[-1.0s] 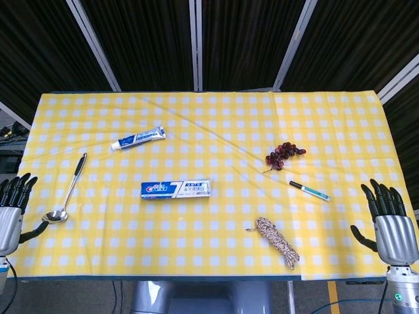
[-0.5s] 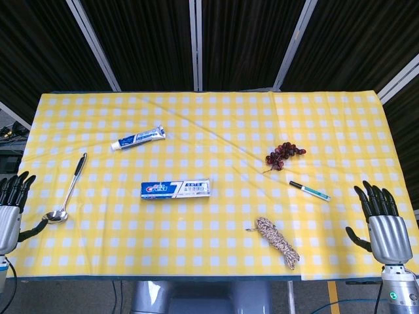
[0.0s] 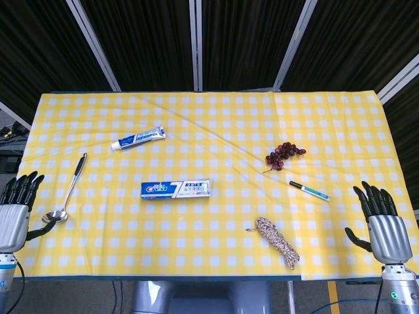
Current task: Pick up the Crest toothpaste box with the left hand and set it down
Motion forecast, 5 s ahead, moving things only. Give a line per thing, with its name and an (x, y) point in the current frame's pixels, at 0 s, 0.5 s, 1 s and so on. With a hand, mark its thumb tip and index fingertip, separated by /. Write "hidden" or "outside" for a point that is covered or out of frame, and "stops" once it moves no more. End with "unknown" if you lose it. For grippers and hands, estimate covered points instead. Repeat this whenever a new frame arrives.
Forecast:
Crest toothpaste box: (175, 189) (175, 189) (175, 189) (175, 189) (175, 189) (169, 179) (147, 159) (134, 146) (131, 141) (137, 149) (156, 175)
left robot hand: (55, 220)/(43, 176) (94, 206)/(98, 163) (136, 203)/(146, 167) (158, 204)/(168, 173) (163, 200)/(171, 176) (158, 191)/(164, 169) (133, 173)/(142, 148) (124, 159)/(136, 137) (121, 154)/(133, 133) (122, 161)/(134, 137) (130, 185)/(143, 154)
right robot hand: (347, 228)/(355, 187) (346, 229)/(355, 187) (349, 228)/(360, 185) (353, 227)/(367, 183) (354, 227)/(368, 183) (354, 227)/(368, 183) stops

